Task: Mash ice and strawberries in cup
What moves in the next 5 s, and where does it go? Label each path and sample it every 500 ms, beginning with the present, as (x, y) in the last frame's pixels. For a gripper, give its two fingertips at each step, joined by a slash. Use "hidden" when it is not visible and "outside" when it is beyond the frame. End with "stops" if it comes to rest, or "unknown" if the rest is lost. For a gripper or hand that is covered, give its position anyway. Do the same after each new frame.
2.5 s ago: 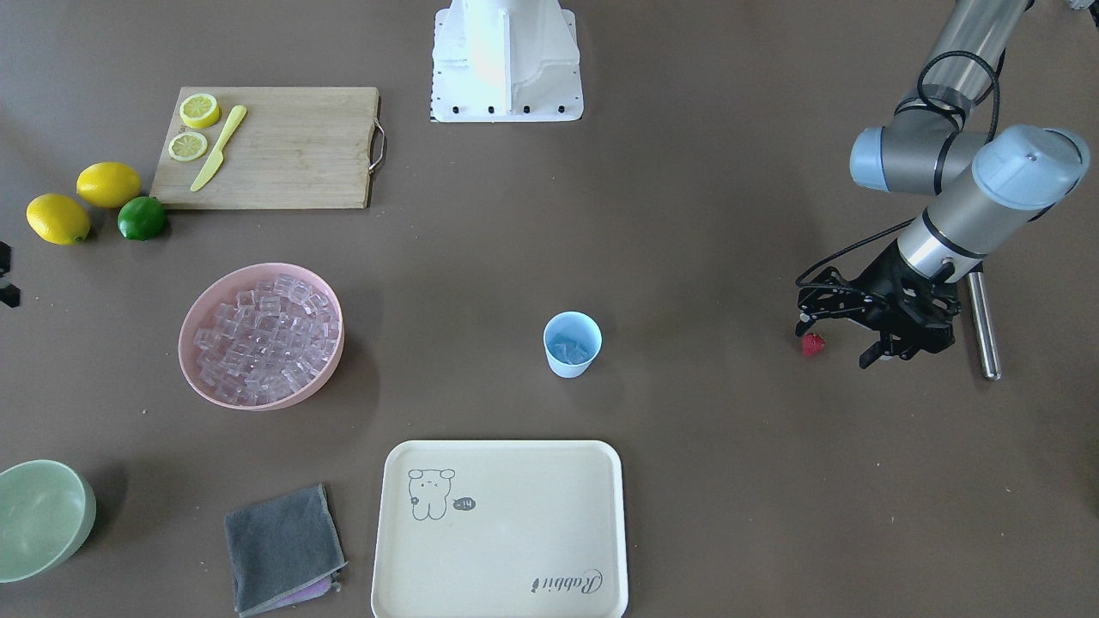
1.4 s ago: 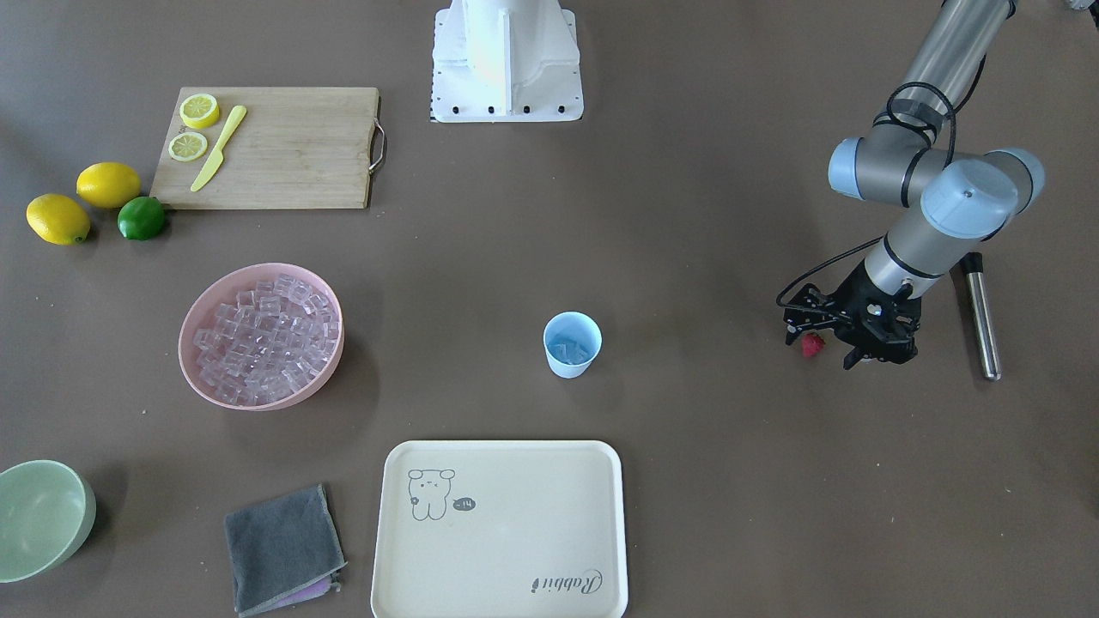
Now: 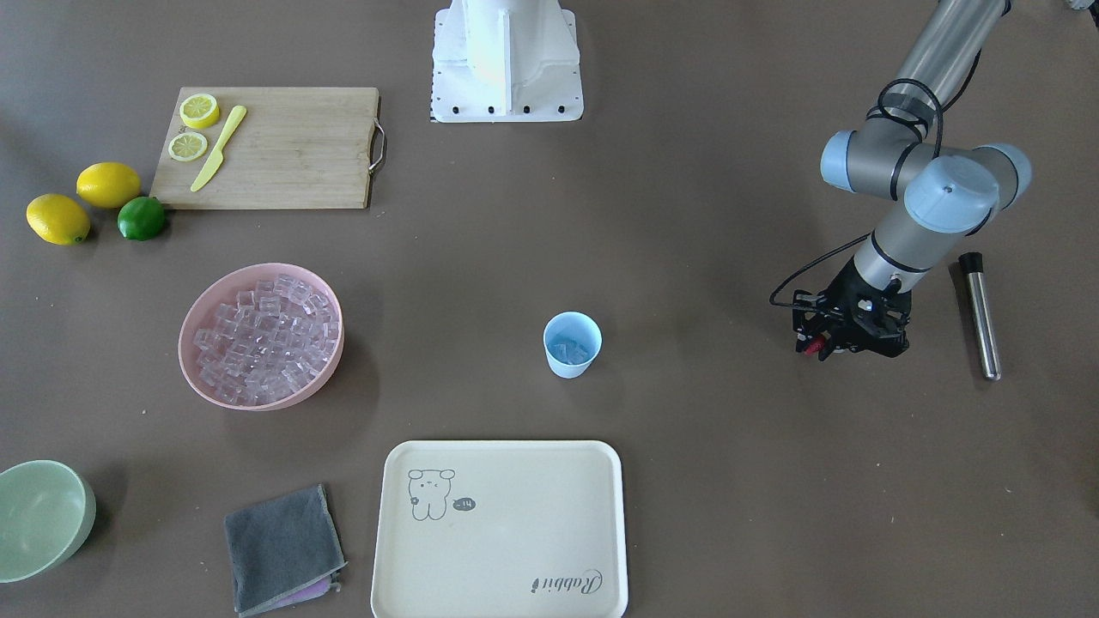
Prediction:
red strawberry: (812, 345) (772, 333) (703, 322) (616, 312) (583, 318) (574, 331) (568, 342) (575, 345) stops
robot's left gripper: (819, 355)/(799, 348) (770, 341)/(750, 335) (700, 329)/(679, 321) (618, 317)/(597, 309) (579, 344)/(557, 337) (577, 357)/(557, 350) (583, 351)/(546, 339) (663, 361)/(603, 345) (842, 385)/(780, 380) (981, 392)/(919, 391) (1064, 375)/(1002, 374)

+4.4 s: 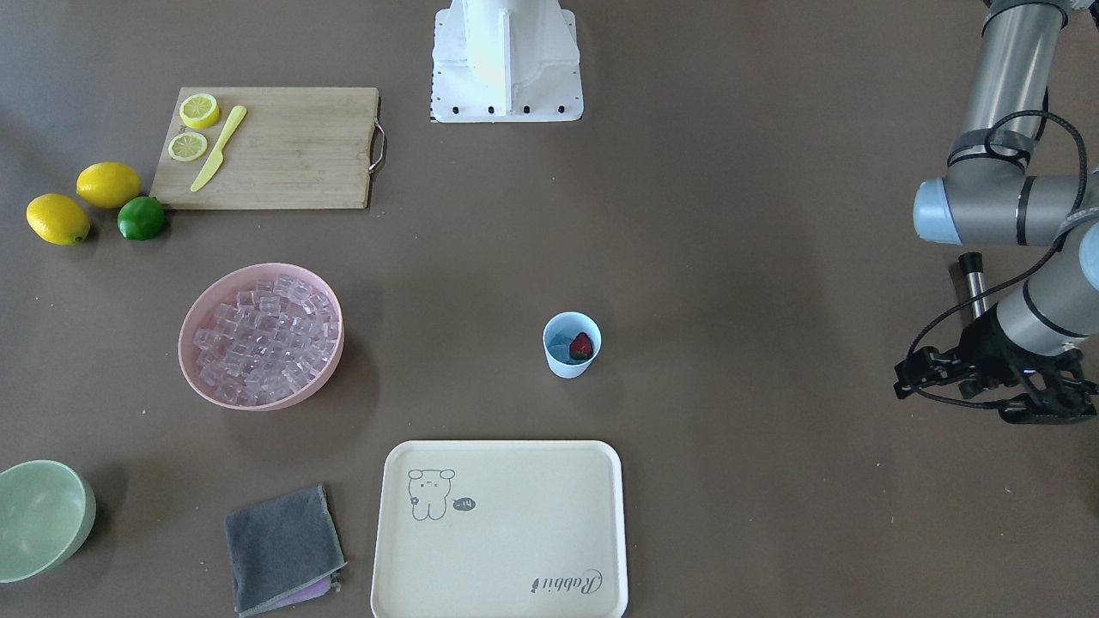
steel muddler with black tip: (981, 316) (981, 316) (981, 316) (981, 316) (981, 316) (981, 316) (980, 316) (980, 315) (979, 314) (969, 325) (947, 348)
robot's left gripper: (957, 393)/(896, 392) (1058, 378)/(995, 377) (1069, 358)/(1008, 357) (1043, 355)/(984, 352) (1002, 349)/(948, 344) (1006, 345)/(956, 340) (1000, 344)/(962, 341) (993, 344)/(974, 342) (994, 343)/(976, 341) (995, 346)/(977, 345) (1023, 380)/(1004, 378)

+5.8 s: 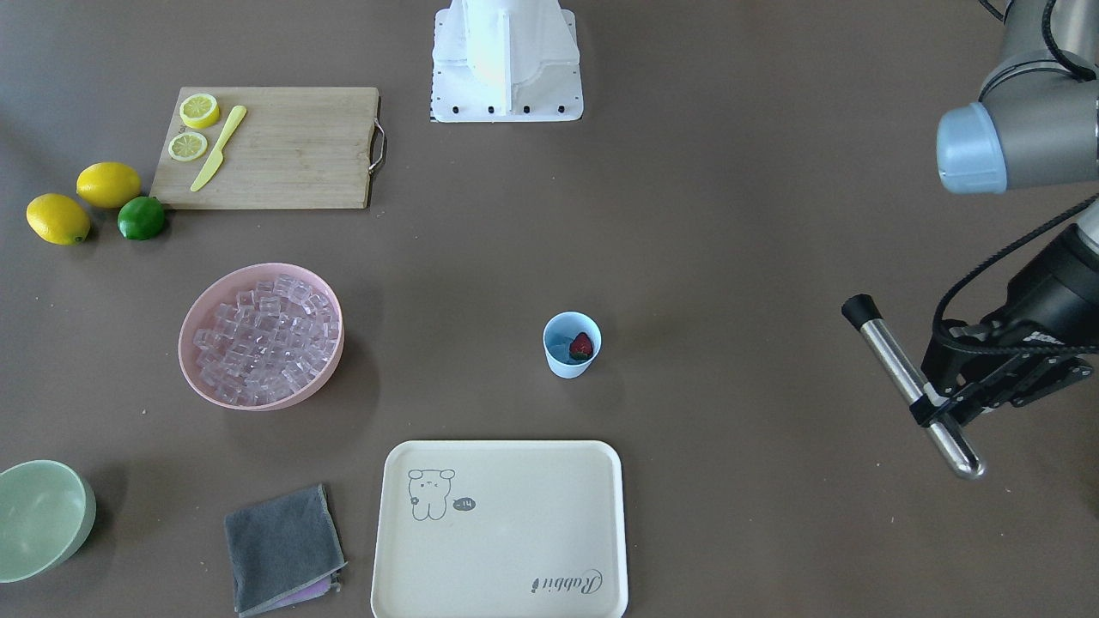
steel muddler with black tip: (912, 385) (775, 362) (638, 339) (607, 333) (603, 330) (599, 328) (585, 323) (579, 322) (574, 321) (579, 329) (584, 337)
robot's left gripper: (937, 426)/(912, 422) (770, 425)/(745, 418) (654, 368)/(629, 358) (622, 351)/(599, 342) (619, 342)/(596, 334) (615, 339)/(592, 331) (604, 334)/(581, 328) (605, 336)/(583, 330) (593, 332)/(571, 325) (598, 328)/(574, 320) (607, 349)/(584, 343)

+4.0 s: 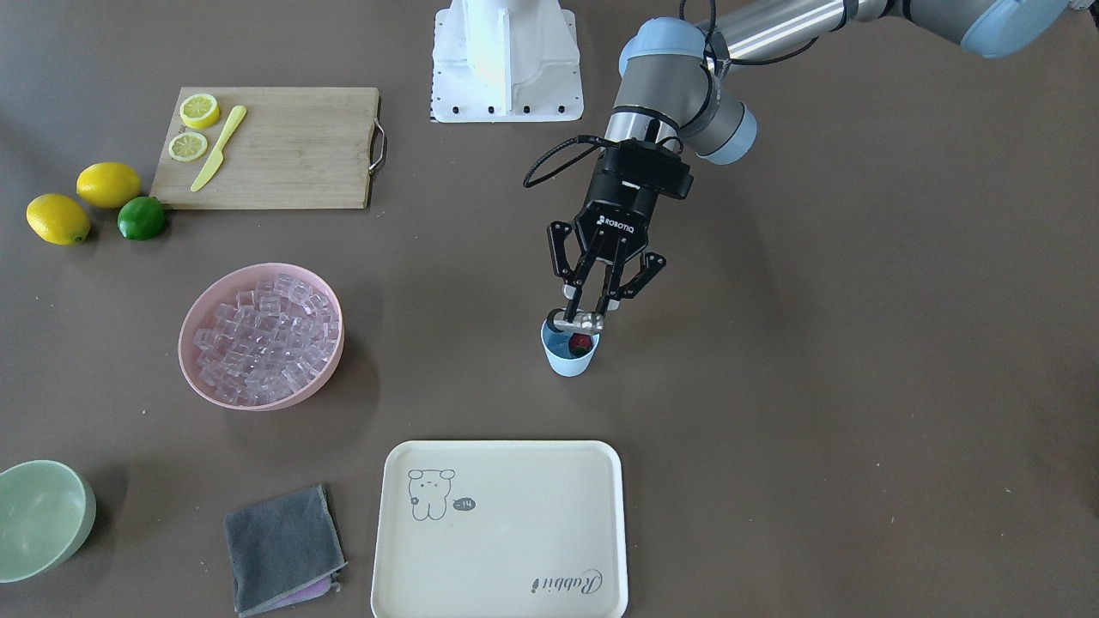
steel muddler with black tip: (574, 321) (579, 329) (584, 337) (587, 344) (584, 347) (631, 346) (787, 339) (944, 331) (983, 317) (936, 301) (928, 301)
robot's left gripper: (593, 332)/(571, 326) (597, 328)/(574, 320) (607, 349)/(584, 343) (605, 353)/(583, 347) (596, 355)/(574, 348) (644, 383)/(620, 375) (898, 429)/(875, 424) (1043, 377)/(1026, 376) (1001, 340)/(985, 338) (954, 328)/(938, 326) (961, 335)/(925, 332)

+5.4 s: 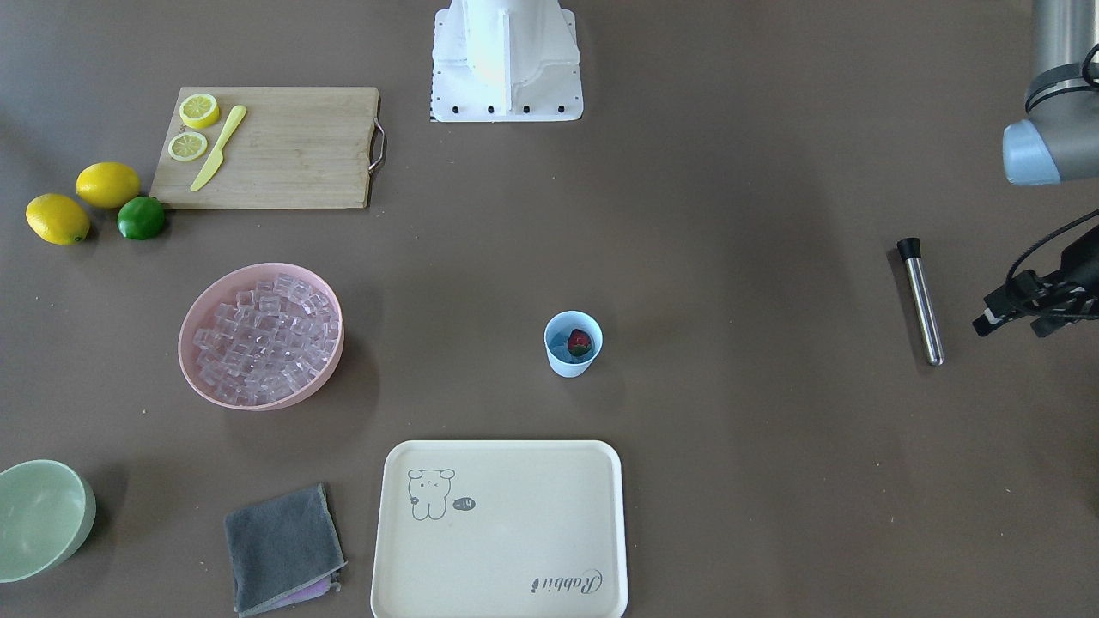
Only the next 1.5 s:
robot's left gripper: (1037, 332)/(981, 330) outside outside outside

